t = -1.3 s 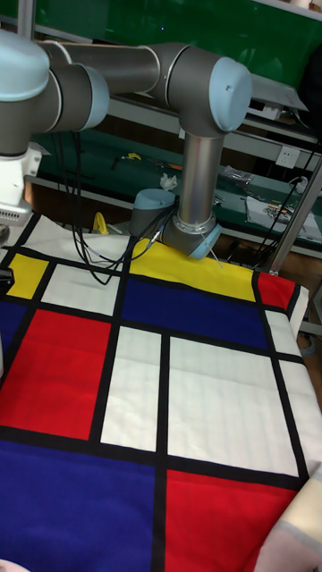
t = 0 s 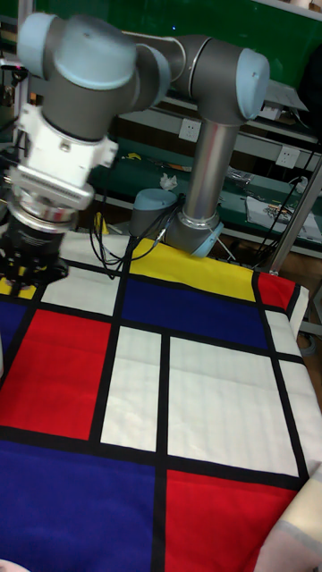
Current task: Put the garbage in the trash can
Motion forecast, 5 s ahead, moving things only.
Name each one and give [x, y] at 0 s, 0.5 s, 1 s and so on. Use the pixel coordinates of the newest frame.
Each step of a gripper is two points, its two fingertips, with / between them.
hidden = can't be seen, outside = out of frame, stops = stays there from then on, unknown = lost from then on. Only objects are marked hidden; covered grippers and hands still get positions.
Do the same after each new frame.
black two-finger gripper: [12, 295]/[16, 296] [27, 306]/[32, 307] [43, 317]/[48, 318] [59, 329]/[63, 330] [73, 341]/[77, 342] [87, 353]/[91, 354] [76, 367]/[80, 368] [70, 374]/[74, 375] [72, 379]/[76, 380] [87, 385]/[91, 386] [96, 390]/[100, 391]

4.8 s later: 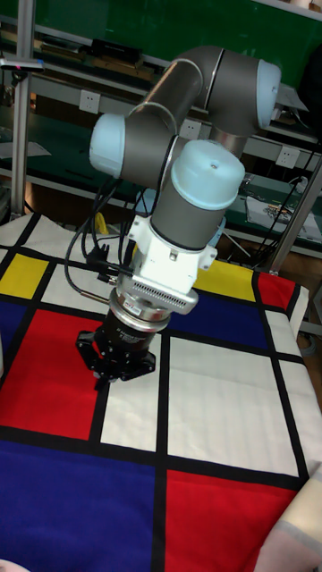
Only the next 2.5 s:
black two-finger gripper: [96, 389]/[100, 390] [97, 393]/[101, 394] [97, 398]/[101, 399] [98, 404]/[102, 405] [94, 404]/[98, 405] [92, 404]/[97, 405]

